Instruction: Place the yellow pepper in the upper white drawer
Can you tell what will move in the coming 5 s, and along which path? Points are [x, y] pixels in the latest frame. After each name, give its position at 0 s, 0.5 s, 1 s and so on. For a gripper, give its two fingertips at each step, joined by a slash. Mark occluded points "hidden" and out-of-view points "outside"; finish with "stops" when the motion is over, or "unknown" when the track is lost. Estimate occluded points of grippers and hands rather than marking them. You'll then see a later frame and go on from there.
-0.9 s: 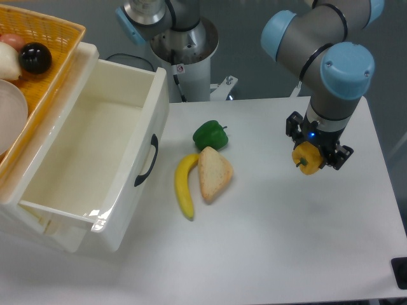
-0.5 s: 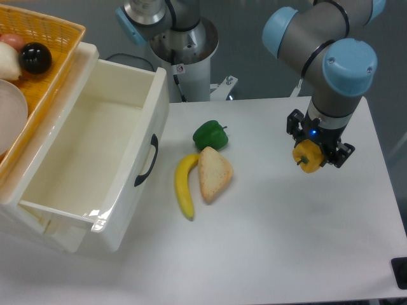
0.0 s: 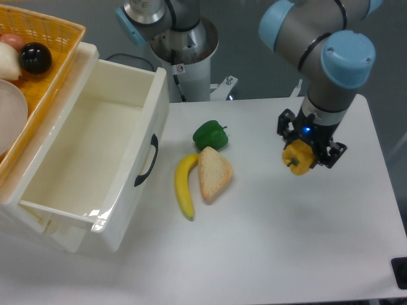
yellow bell pepper: [299, 157] [252, 151] [186, 136] [125, 128] [113, 136] [101, 144] [98, 151] [101, 160] [107, 170] [108, 172] [109, 173]
gripper: [310, 163]/[295, 153] [257, 157]/[241, 148] [195, 143]/[178, 134] [132, 135]/[117, 124] [112, 138]/[97, 127] [106, 149]/[92, 137] [110, 158]/[90, 141] [108, 165]/[82, 141] [109, 163]/[79, 137] [129, 145]/[94, 121] [213, 148]/[173, 130]

